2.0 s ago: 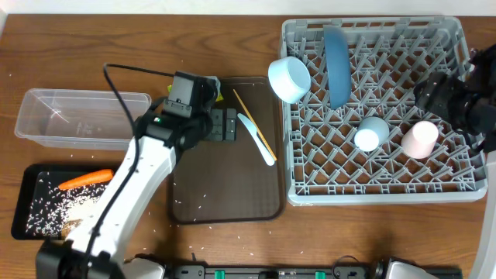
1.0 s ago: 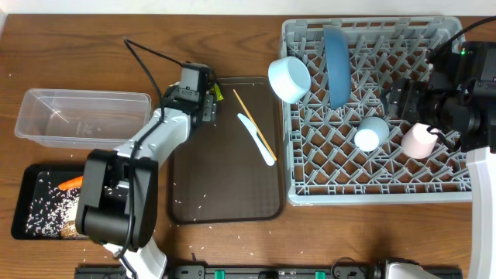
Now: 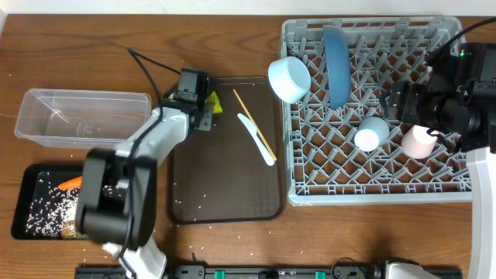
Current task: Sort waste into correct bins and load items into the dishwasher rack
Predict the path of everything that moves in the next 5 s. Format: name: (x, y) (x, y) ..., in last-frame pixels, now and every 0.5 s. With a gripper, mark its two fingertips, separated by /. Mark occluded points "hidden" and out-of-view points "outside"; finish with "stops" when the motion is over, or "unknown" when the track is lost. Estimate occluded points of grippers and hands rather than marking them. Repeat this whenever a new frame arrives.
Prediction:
yellow foil wrapper: (198, 99) (198, 111) (198, 111) (198, 111) (198, 112) (212, 122) (215, 121) (215, 120) (218, 121) (168, 107) (131, 110)
robot's left gripper: (194, 116)/(195, 116) (149, 97)/(150, 96) (134, 108)/(166, 100) (172, 112)/(200, 111) (183, 114)/(202, 113) (197, 119)/(198, 119) (187, 98)/(201, 98) (182, 109)/(205, 109) (194, 114)/(195, 114) (133, 106)/(134, 106) (97, 118)/(98, 117)

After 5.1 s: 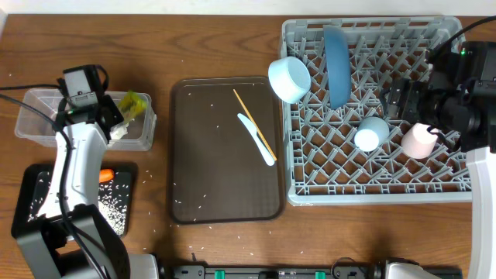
yellow foil wrapper: (123, 111) (99, 124) (94, 114) (92, 114) stops
light blue plastic knife: (257, 139) (257, 139) (257, 139) (255, 139) (254, 140) (253, 140) (252, 141) (251, 141) (259, 136) (284, 134) (295, 140)
wooden chopstick: (255, 125) (255, 125) (255, 125) (259, 123) (263, 122) (267, 121) stops
robot's left gripper: (93, 119)/(95, 118) (76, 120)/(113, 101) (113, 134)/(154, 119) (124, 154)/(163, 140) stops
robot's right gripper: (380, 95)/(417, 103) (380, 95)/(416, 103) (331, 100)/(361, 95) (266, 121)/(278, 114) (250, 156)/(257, 149) (256, 151)/(265, 143) (254, 148)/(259, 144) (256, 146)/(256, 145) (254, 133)/(255, 133) (291, 138)/(291, 138) (299, 149)/(299, 149)

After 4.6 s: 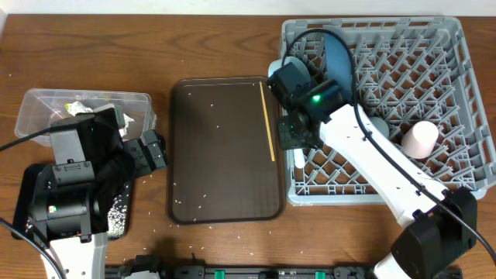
wooden chopstick: (267, 121) (267, 121) (267, 121) (267, 121) (267, 121) (264, 122) (254, 124) (248, 127) (249, 130) (264, 118) (301, 138)
robot's right gripper: (296, 140)/(296, 140) (297, 149)/(297, 149) (293, 142)/(308, 140) (250, 129)/(261, 124) (256, 128)/(268, 124) (257, 130)/(267, 127) (250, 130)/(258, 127) (248, 136)/(251, 134) (252, 138)/(252, 138) (264, 124)/(264, 124) (307, 147)/(307, 147)

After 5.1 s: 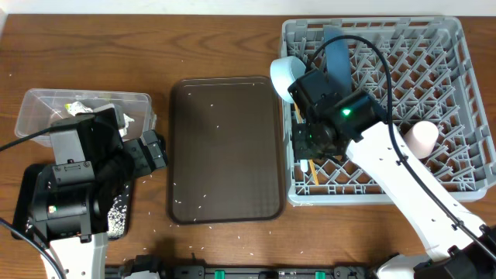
wooden chopstick: (306, 142) (302, 147) (297, 150) stops
robot's left gripper: (124, 154)/(163, 140) (124, 154)/(163, 140) (124, 154)/(163, 140) (124, 154)/(163, 140) (124, 154)/(163, 140) (124, 154)/(163, 140) (124, 153)/(163, 139) (124, 153)/(163, 139) (124, 153)/(163, 139) (124, 154)/(163, 139) (118, 129)/(160, 119)
robot's right gripper: (308, 150)/(308, 150) (302, 163)/(302, 163) (296, 146)/(308, 147) (294, 113)/(321, 106) (348, 145)/(402, 128) (377, 150)/(437, 138) (377, 138)/(427, 140) (376, 148)/(422, 151) (367, 153)/(411, 156) (364, 157)/(407, 160) (364, 157)/(406, 160)

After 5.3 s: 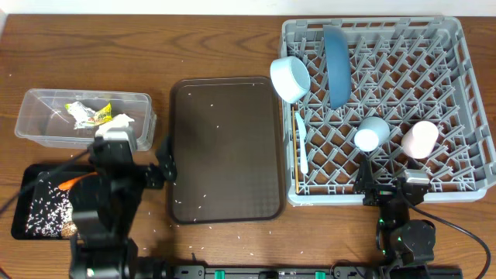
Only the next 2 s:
robot's left gripper: (127, 137)/(170, 137) (132, 156)/(176, 161) (146, 156)/(186, 162) stops

